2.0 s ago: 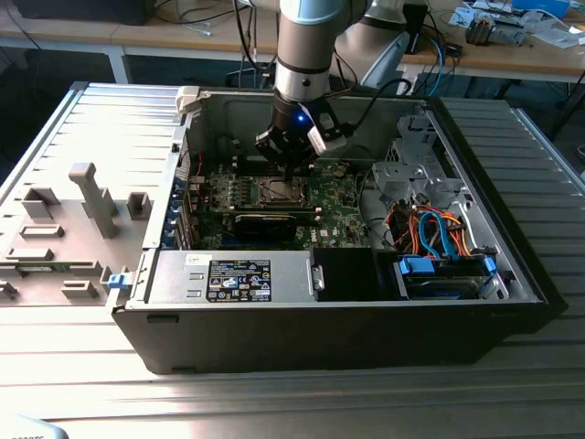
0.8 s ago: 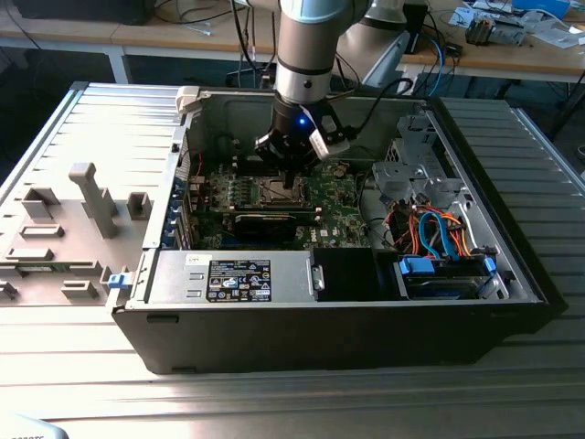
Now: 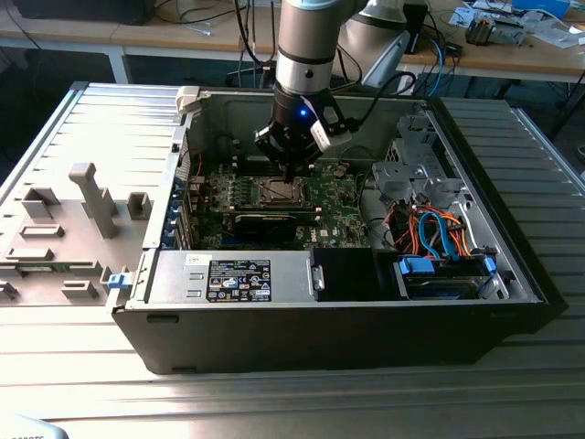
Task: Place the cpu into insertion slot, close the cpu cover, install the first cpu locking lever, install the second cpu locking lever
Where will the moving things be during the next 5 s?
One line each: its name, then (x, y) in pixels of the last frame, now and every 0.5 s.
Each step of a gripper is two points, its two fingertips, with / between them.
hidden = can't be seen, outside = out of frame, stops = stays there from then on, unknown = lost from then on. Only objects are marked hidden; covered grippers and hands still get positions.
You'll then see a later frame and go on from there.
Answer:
gripper: (289, 180)/(288, 180) (289, 180)/(288, 180) (289, 181)/(289, 181) (290, 186)/(290, 186) (291, 194)/(290, 194) (291, 195)/(290, 195) (287, 194)/(286, 194) (279, 198)/(278, 198) (269, 199)/(269, 199) (263, 201)/(263, 201) (260, 203)/(260, 203)

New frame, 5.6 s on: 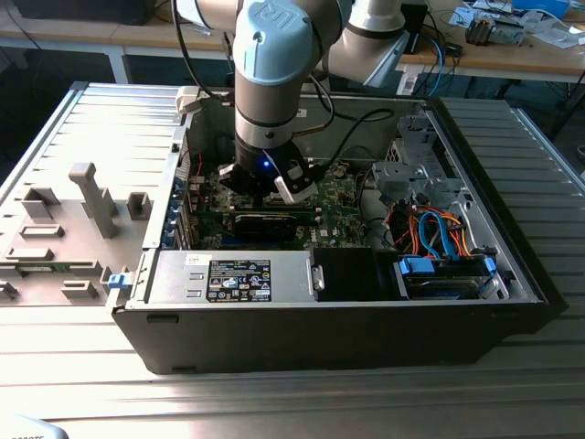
gripper: (258, 202)/(257, 202) (257, 203)/(257, 203) (257, 202)/(256, 202) (256, 203)/(256, 203) (256, 204)/(256, 204) (258, 201)/(257, 201) (267, 198)/(266, 198) (275, 195)/(274, 195) (281, 192)/(281, 192) (283, 191)/(282, 191) (283, 186)/(283, 186)

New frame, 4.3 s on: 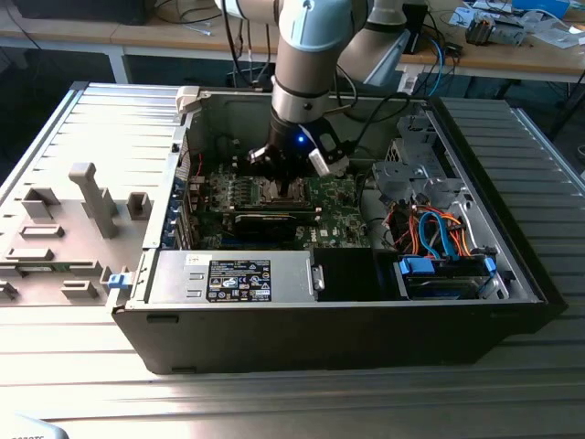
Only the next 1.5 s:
gripper: (283, 191)/(282, 191) (283, 188)/(283, 188) (283, 182)/(283, 182) (284, 179)/(283, 179)

